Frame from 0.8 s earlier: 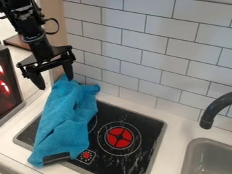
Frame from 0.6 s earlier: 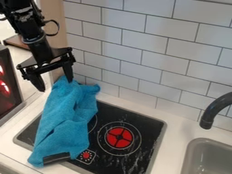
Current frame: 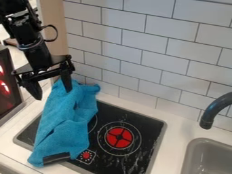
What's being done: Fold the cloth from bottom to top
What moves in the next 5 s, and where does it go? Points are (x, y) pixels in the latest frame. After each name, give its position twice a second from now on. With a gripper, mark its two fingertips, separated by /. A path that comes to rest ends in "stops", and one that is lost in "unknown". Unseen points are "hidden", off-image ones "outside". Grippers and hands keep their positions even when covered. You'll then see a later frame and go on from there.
blue cloth: (65, 122) (65, 122) (65, 122) (65, 122) (65, 122) (65, 122) (64, 122) (66, 115) (67, 105) (68, 97) (69, 100)
black robot gripper: (40, 100)/(69, 92) (47, 120)/(78, 117) (49, 142)/(81, 144) (50, 156)/(81, 160) (53, 160)/(78, 164) (56, 164)/(74, 166) (62, 157)/(71, 157) (64, 137)/(69, 136) (61, 104)/(66, 103) (57, 77)/(63, 76) (62, 86)/(67, 85)

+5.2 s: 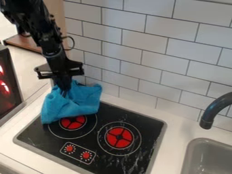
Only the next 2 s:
blue cloth: (70, 102) (68, 102) (65, 104) (64, 106) (64, 106)
black robot gripper: (64, 91)/(69, 90) (65, 99)/(71, 98) (61, 101)/(75, 100) (55, 95)/(80, 92) (55, 80)/(82, 78)

